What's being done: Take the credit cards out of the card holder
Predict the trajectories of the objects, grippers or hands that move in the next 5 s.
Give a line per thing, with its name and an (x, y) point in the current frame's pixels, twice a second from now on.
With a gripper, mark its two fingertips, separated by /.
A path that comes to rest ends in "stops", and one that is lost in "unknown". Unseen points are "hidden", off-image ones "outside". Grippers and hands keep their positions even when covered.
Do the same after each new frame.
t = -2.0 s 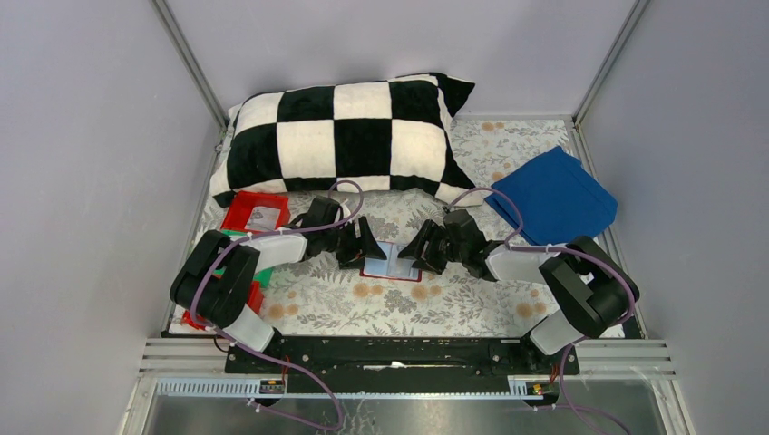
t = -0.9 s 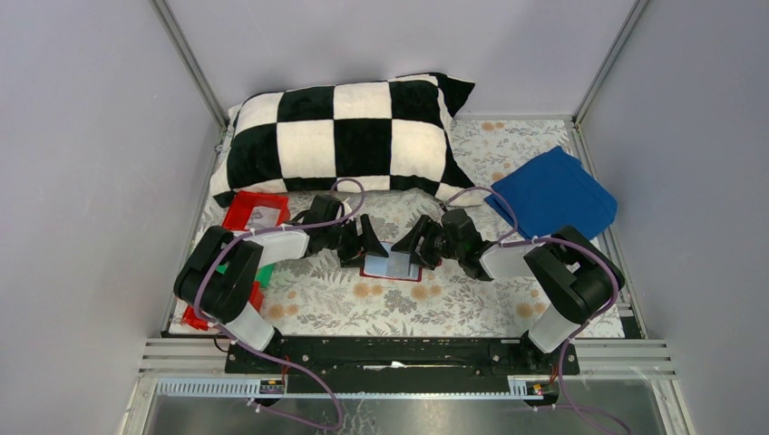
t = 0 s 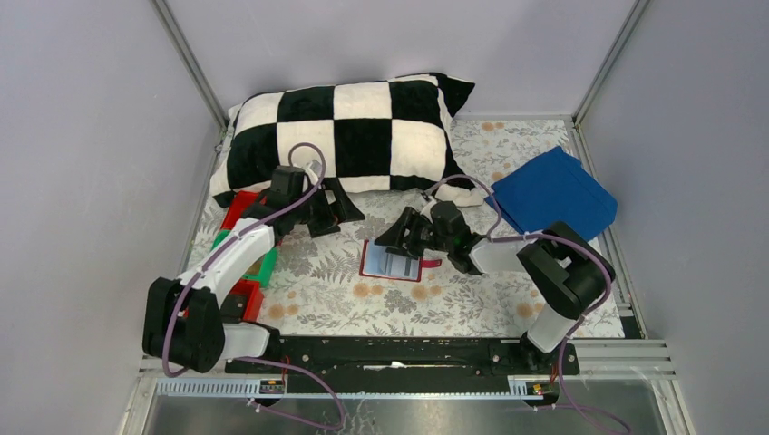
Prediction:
robot's left gripper: (341, 228)/(364, 216) (343, 231)/(364, 221) (366, 256)/(381, 246) (368, 260)/(383, 250) (369, 261)/(383, 251) (368, 261)/(383, 251) (368, 261)/(383, 250) (372, 256)/(387, 246) (377, 261)/(392, 251) (374, 259)/(390, 249) (370, 258)/(386, 247)
robot's right gripper: (374, 241)/(385, 248) (374, 244)/(383, 249) (383, 256)/(390, 261) (384, 256)/(391, 260) (385, 258)/(388, 260) (391, 259)/(391, 259) stops

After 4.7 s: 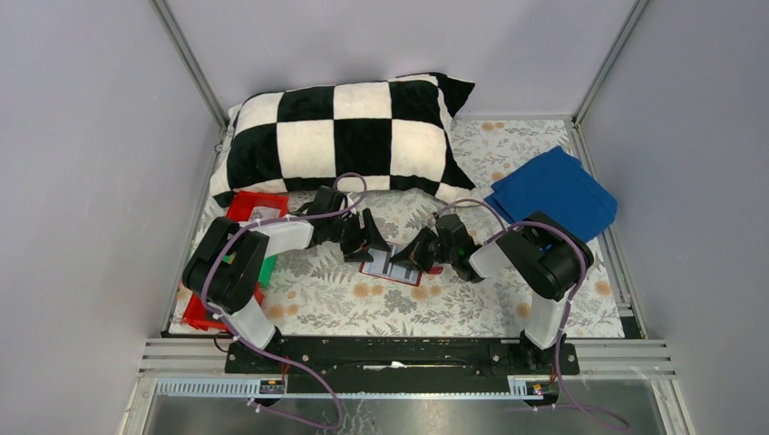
grey card with black stripe: (381, 261) (382, 261) (382, 261) (383, 261) (384, 262) (386, 263) (389, 264) (396, 265) (405, 266) (406, 257) (405, 258)
robot's left gripper: (374, 259)/(390, 249) (367, 256)/(382, 245) (371, 261)/(387, 252) (372, 261)/(388, 252) (376, 254)/(392, 246) (379, 260)/(395, 252) (378, 259)/(394, 249) (378, 259)/(394, 249) (381, 260)/(398, 253) (386, 261)/(404, 256) (387, 260)/(404, 256)
robot's right gripper: (391, 259)/(391, 259) (394, 260)/(394, 261) (393, 259)/(394, 261) (392, 259)/(392, 259) (395, 262)/(395, 262) (395, 262)/(395, 262) (400, 264)/(400, 264) (408, 264)/(408, 264) (417, 265)/(417, 265) (417, 253)/(417, 253) (415, 256)/(415, 256)

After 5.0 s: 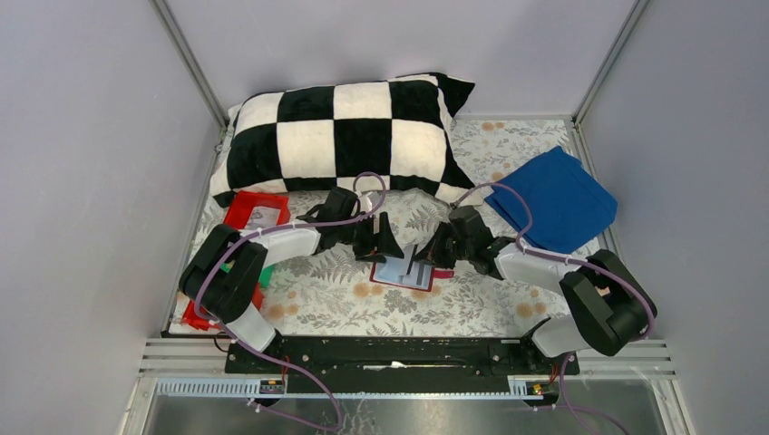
grey card with black stripe: (405, 258) (403, 259) (403, 257) (410, 244) (393, 237) (386, 230) hidden hidden hidden hidden (264, 219)
robot's left gripper: (388, 261)/(404, 256) (393, 263)/(408, 257) (393, 263)/(408, 257) (379, 232)/(398, 228) (378, 237)/(389, 232) (385, 234)/(386, 233) (354, 196)/(354, 196) (265, 203)/(265, 203) (257, 197)/(257, 197) (265, 212)/(265, 212) (268, 230)/(272, 218)
robot's right gripper: (415, 257)/(415, 257) (409, 258)/(412, 259) (406, 259)/(406, 259) (415, 243)/(415, 243) (398, 235)/(398, 235) (390, 229)/(390, 229) (394, 226)/(409, 228) (400, 229)/(419, 231) (398, 234)/(417, 236) stops

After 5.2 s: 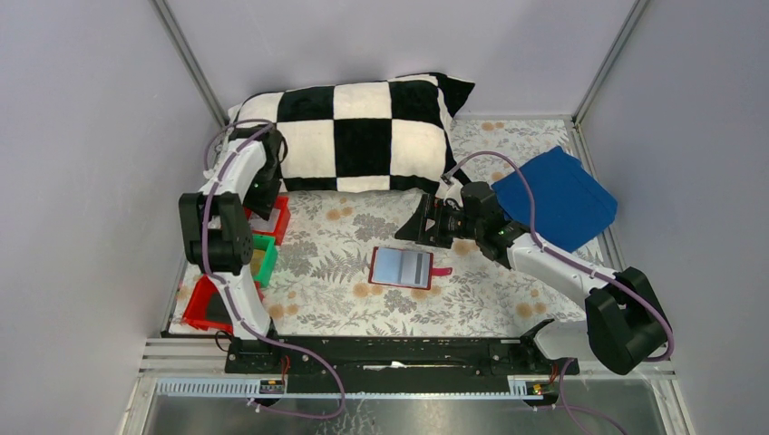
robot's left gripper: (264, 219)/(269, 206) (261, 194)/(275, 177) (357, 246)/(376, 239) (372, 260)/(390, 254) (371, 271)/(389, 264) (374, 273)/(390, 265) stops
robot's right gripper: (395, 236)/(415, 239) (409, 237)/(432, 243) (409, 256)/(426, 262) (407, 259)/(423, 265) (408, 258)/(425, 265) (409, 258)/(424, 264) (409, 260)/(425, 266) (407, 259)/(421, 264) (400, 256)/(413, 261) stops

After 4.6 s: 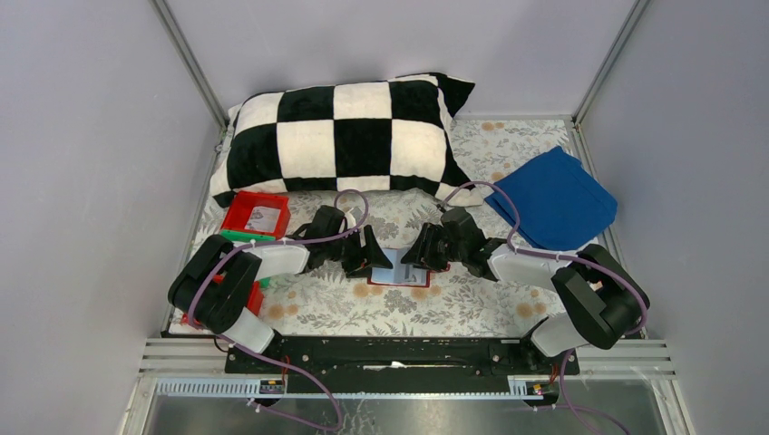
grey printed card: (405, 266) (405, 266) (401, 265) (399, 264) (398, 265) (397, 266) (396, 266) (393, 266) (390, 266) (381, 267) (379, 268)
robot's left gripper: (377, 275)/(393, 267) (371, 276)/(388, 269) (376, 265)/(391, 260) (380, 268)/(394, 262) (379, 268)/(393, 263) (379, 269)/(393, 264) (379, 269)/(393, 264) (376, 269)/(391, 265) (373, 271)/(388, 267) (354, 264)/(372, 260) (362, 254)/(378, 249)

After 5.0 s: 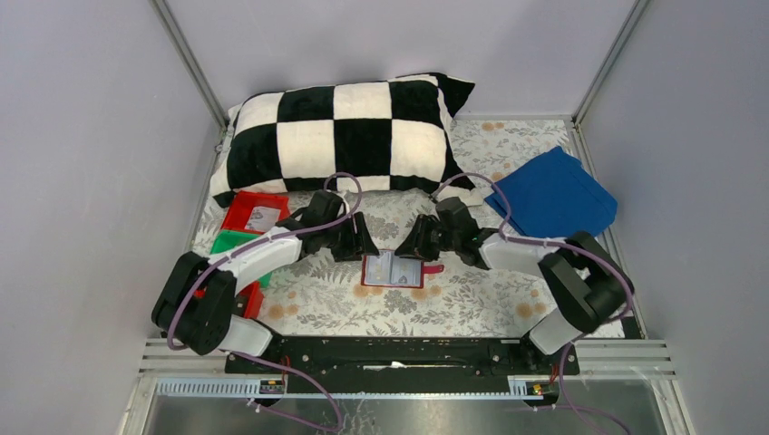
grey printed card: (379, 268) (379, 268) (382, 267) (383, 267) (383, 267) (384, 267) (384, 267) (384, 267) (388, 266) (396, 267) (398, 269)
robot's left gripper: (363, 257)/(379, 252) (368, 266)/(377, 262) (373, 265)/(373, 265) (374, 265)/(374, 265) (374, 265)/(374, 265) (374, 265)/(374, 265) (374, 265)/(374, 265) (374, 265)/(374, 265) (374, 265)/(374, 265) (373, 264)/(373, 264) (365, 268)/(367, 267)
robot's right gripper: (394, 252)/(399, 254) (387, 262)/(391, 264) (389, 263)/(394, 265) (390, 264)/(391, 265) (391, 266)/(394, 269) (394, 267)/(395, 268) (392, 266)/(394, 268) (391, 266)/(392, 266) (396, 264)/(396, 264) (404, 266)/(404, 266) (403, 268)/(403, 268)

